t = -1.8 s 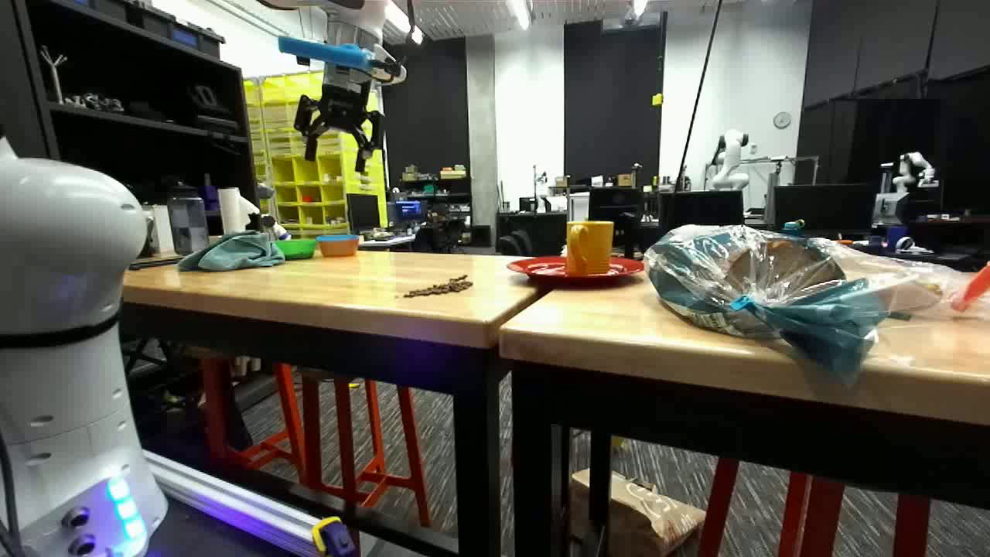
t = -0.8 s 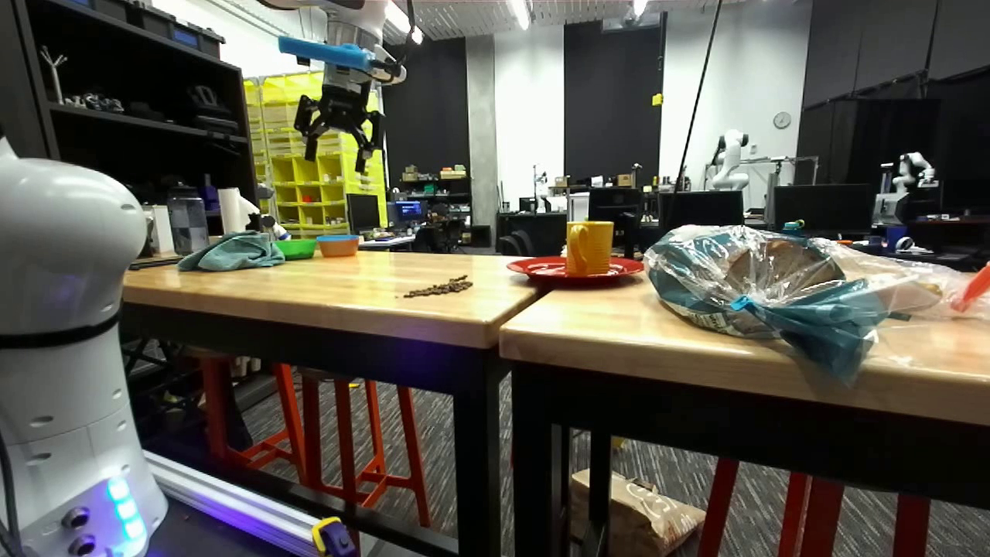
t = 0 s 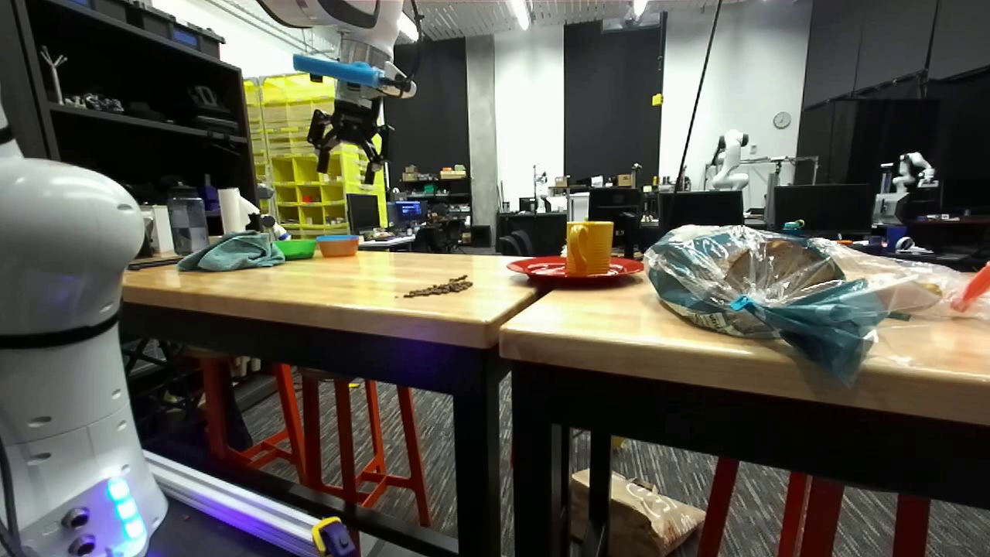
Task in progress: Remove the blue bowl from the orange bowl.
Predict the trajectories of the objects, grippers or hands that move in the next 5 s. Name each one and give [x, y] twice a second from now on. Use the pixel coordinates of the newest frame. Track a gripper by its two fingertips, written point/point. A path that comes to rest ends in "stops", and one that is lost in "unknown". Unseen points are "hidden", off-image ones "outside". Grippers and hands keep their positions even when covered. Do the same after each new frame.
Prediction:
black two-finger gripper: [322, 172]/[368, 184] [323, 169]/[365, 183] [307, 173]/[347, 184] [294, 178]/[331, 187] [300, 185]/[332, 194] [302, 193]/[332, 201] [317, 204]/[345, 211] [328, 215]/[354, 220] [329, 223]/[353, 228] [328, 228]/[352, 233] [328, 232]/[351, 236]

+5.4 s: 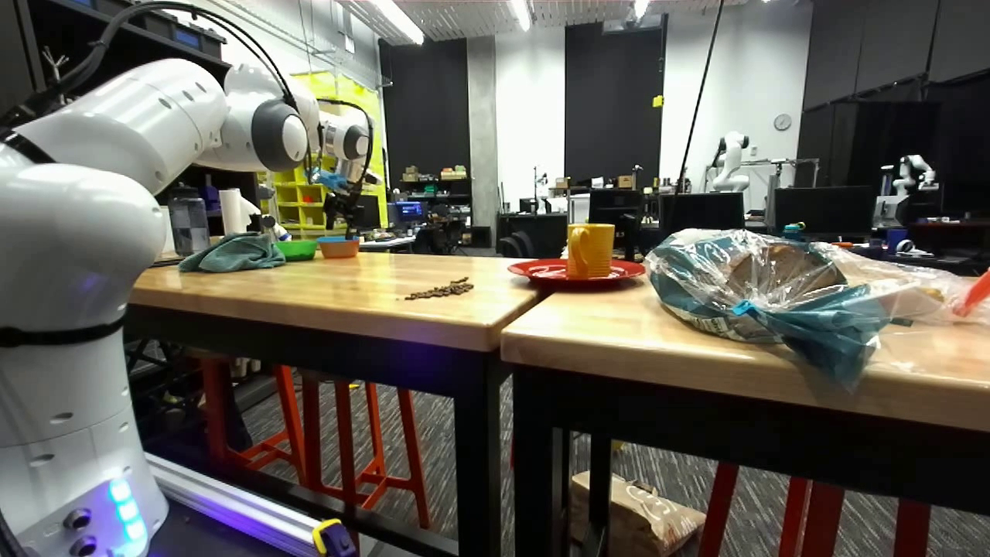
blue bowl: [337, 244] [337, 244] [336, 244] [333, 243] [329, 241] [327, 233] [325, 228] [339, 225] [355, 221] [363, 227] [360, 243]
black two-finger gripper: [328, 234]/[351, 238] [331, 236]/[348, 240] [334, 238]/[344, 241] [336, 238]/[343, 241] [339, 238]/[343, 240] [336, 228]/[341, 230] [333, 221]/[338, 222] [346, 217]/[351, 218] [361, 214]/[366, 215] [369, 219]/[373, 221] [367, 235]/[371, 237]

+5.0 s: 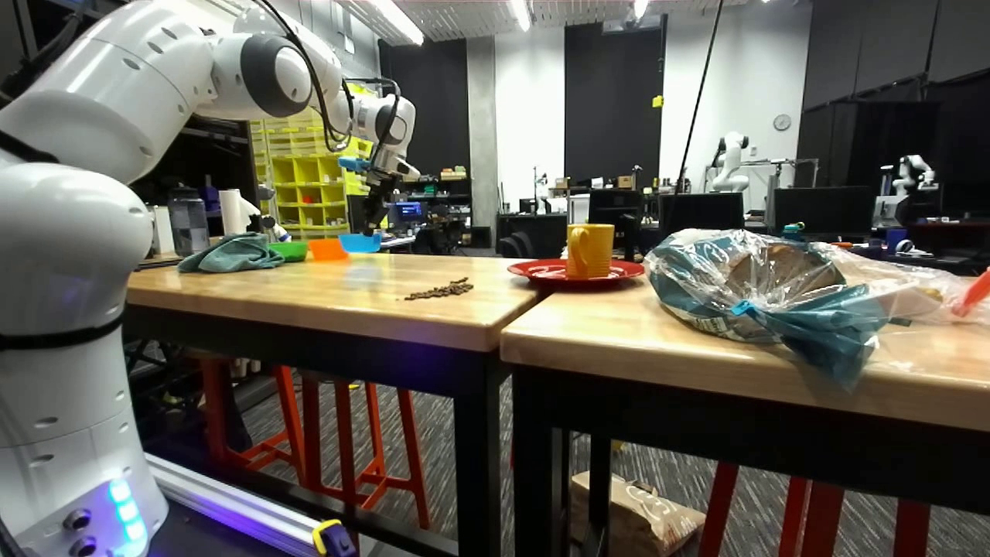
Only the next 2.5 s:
black two-finger gripper: [367, 235]/[371, 237] [359, 237]/[368, 238] [351, 229]/[368, 232] [328, 200]/[345, 207] [302, 191]/[328, 200] [277, 184]/[311, 193]

